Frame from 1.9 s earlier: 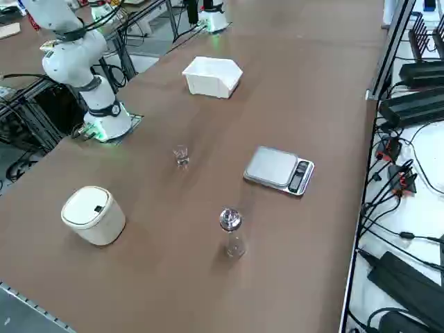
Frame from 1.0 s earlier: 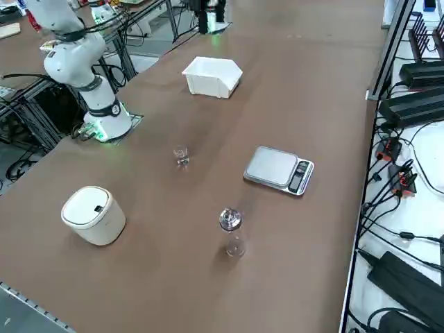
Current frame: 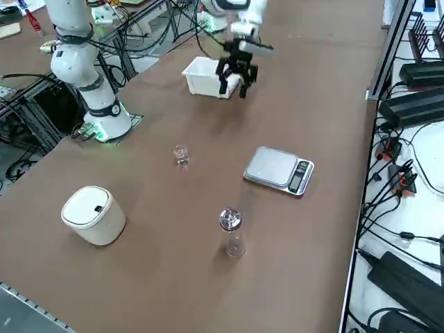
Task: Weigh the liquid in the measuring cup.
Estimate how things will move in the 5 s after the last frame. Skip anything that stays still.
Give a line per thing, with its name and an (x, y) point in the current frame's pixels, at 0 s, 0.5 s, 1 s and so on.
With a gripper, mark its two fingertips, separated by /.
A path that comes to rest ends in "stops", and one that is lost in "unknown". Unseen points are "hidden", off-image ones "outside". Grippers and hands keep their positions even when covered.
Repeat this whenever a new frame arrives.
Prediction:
gripper: (222, 94)/(243, 97) (213, 115)/(234, 123) (199, 124)/(217, 135) (193, 136)/(209, 145) (188, 145)/(203, 155) (182, 146)/(197, 156) (181, 147)/(196, 158) (179, 150)/(193, 161) (177, 150)/(191, 162) (174, 152)/(187, 163) (173, 155)/(182, 163)

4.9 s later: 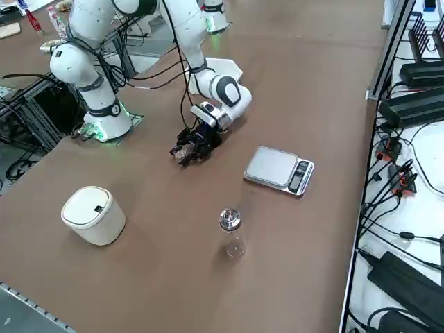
small clear measuring cup: (182, 155) (188, 152) (214, 147) (248, 141) (262, 145) (270, 150) (275, 155) stops
gripper: (173, 154)/(183, 163) (177, 152)/(187, 160) (201, 141)/(214, 146) (238, 140)/(256, 141) (266, 148)/(284, 148) (269, 157)/(287, 157) (266, 159)/(287, 159) (259, 152)/(285, 155) (257, 110)/(281, 115) (251, 85)/(275, 92) (246, 66)/(267, 72)

